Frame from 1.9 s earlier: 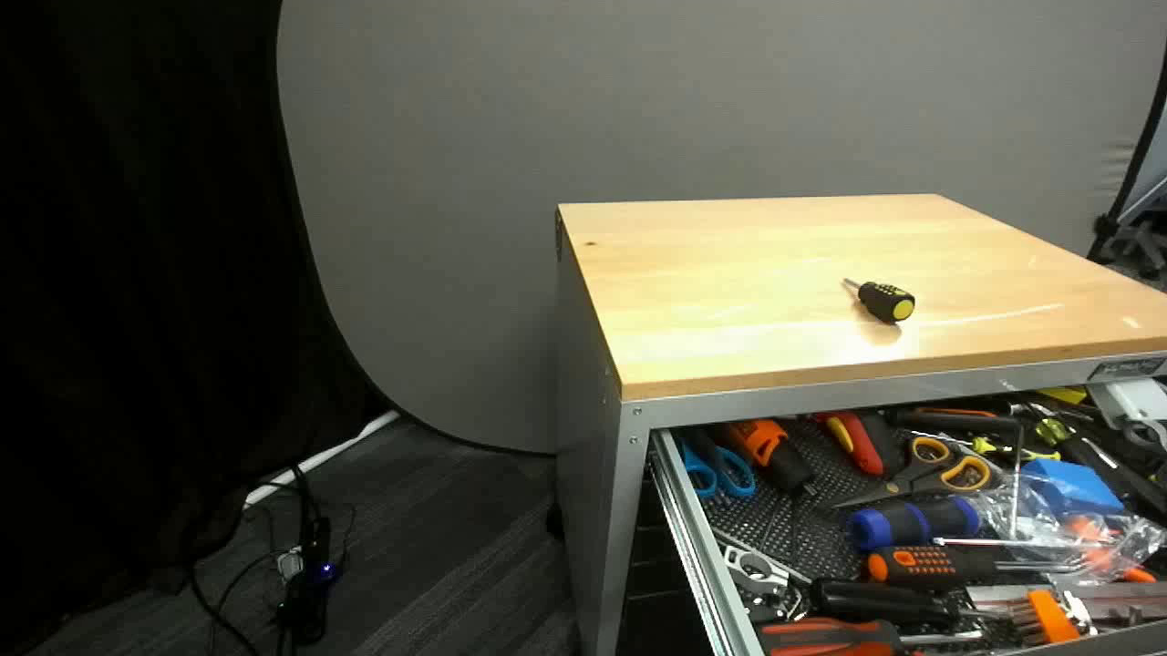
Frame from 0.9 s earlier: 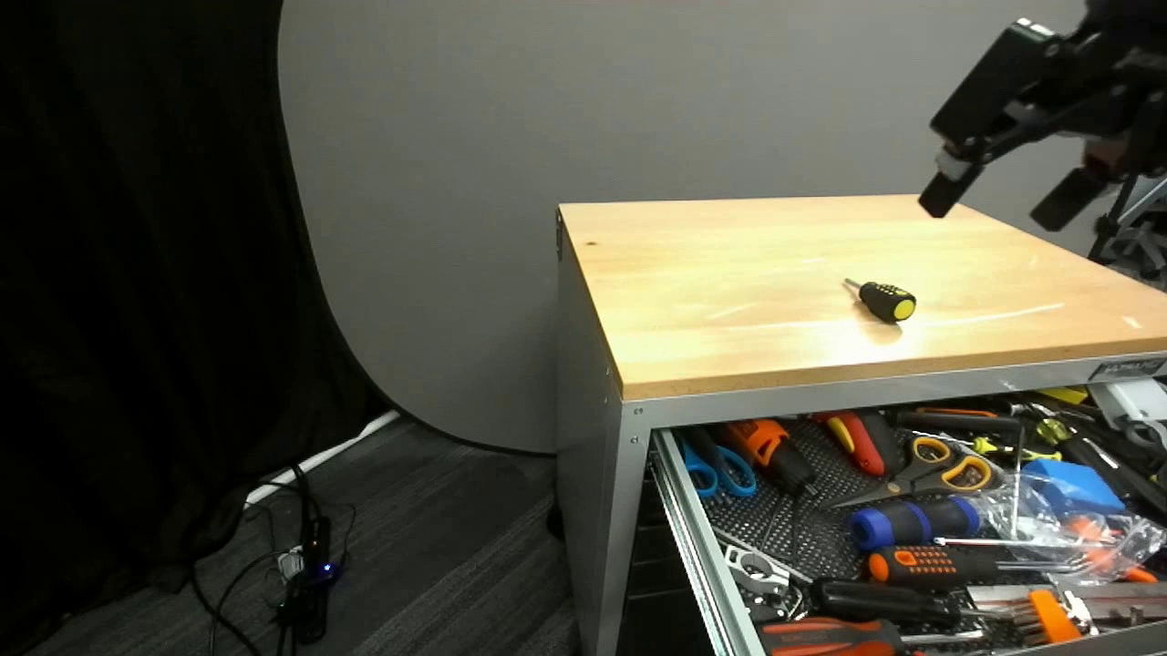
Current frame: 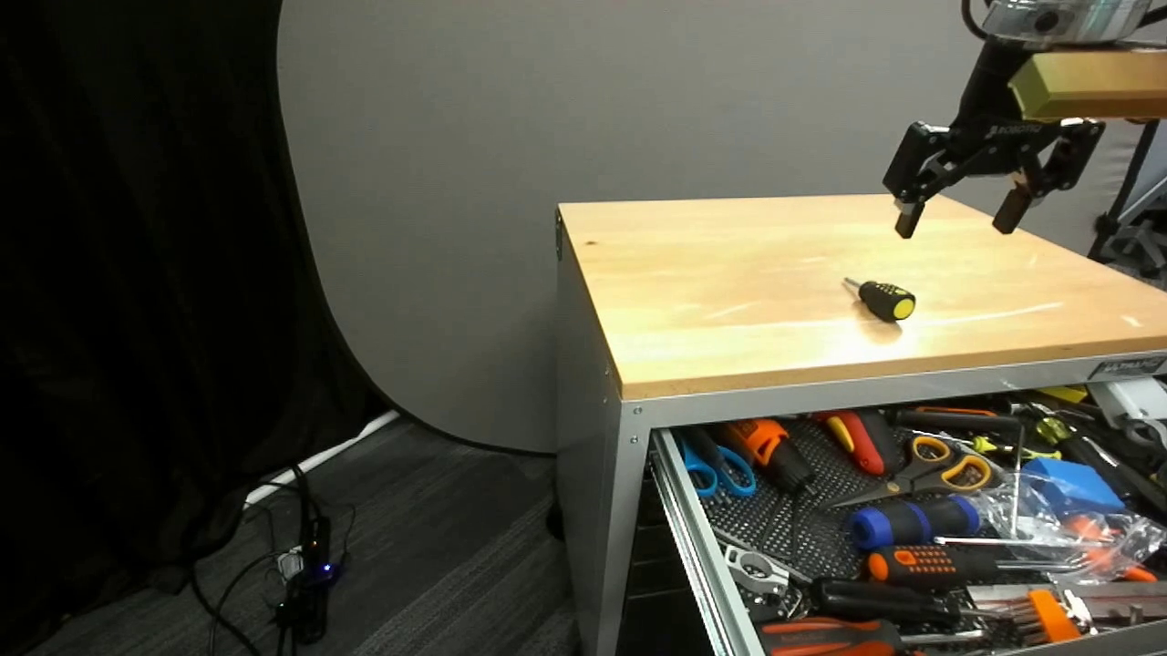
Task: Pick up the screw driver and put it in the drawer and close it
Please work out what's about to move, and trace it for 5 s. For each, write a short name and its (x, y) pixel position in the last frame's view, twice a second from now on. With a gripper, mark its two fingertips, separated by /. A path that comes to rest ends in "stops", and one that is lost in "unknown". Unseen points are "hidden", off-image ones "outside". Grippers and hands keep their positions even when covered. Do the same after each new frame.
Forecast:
stubby black and yellow screwdriver: (882, 301) (882, 301) (858, 298) (829, 288) (815, 281) (809, 277) (804, 273) (817, 268) (897, 282) (974, 337) (944, 407)
gripper: (998, 231)/(907, 237) (983, 253)/(894, 254) (856, 331)/(777, 333) (847, 296)/(770, 296) (867, 284)/(789, 282) (839, 309)/(763, 301) (806, 292)/(774, 287) (811, 289)/(789, 285) (895, 277)/(869, 273) (1035, 386)/(1000, 379) (1094, 463)/(1003, 437)

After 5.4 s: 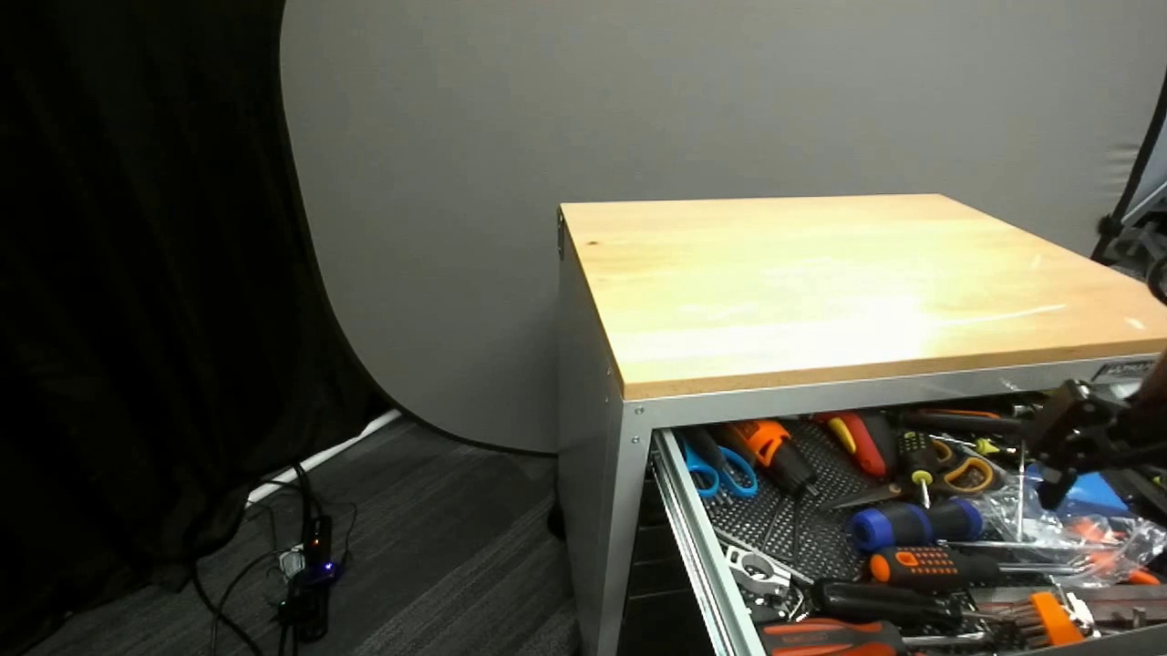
stubby black and yellow screwdriver: (919, 463) (919, 463) (919, 463) (919, 463) (908, 450) (879, 418) hidden hidden hidden hidden hidden
metal tool drawer with black front: (963, 532) (963, 532) (963, 532) (963, 532) (956, 523) (940, 500) (924, 470) (911, 446) (904, 430) stops
gripper: outside/(1050, 506) outside outside outside outside outside (1070, 537)/(1068, 537) (960, 462)/(959, 462) (912, 427)/(911, 426) (914, 414)/(886, 406) (926, 383)/(829, 377)

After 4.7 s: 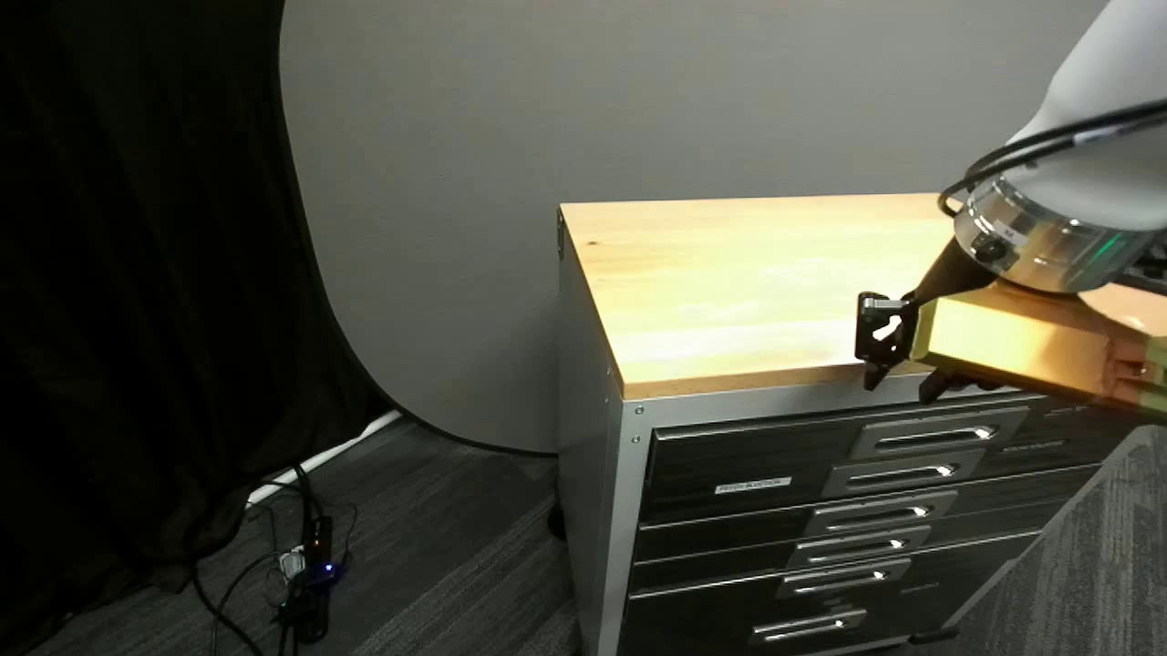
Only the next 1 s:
gripper: (919, 399)/(868, 387) (933, 358)/(818, 362) (976, 205)/(882, 228)

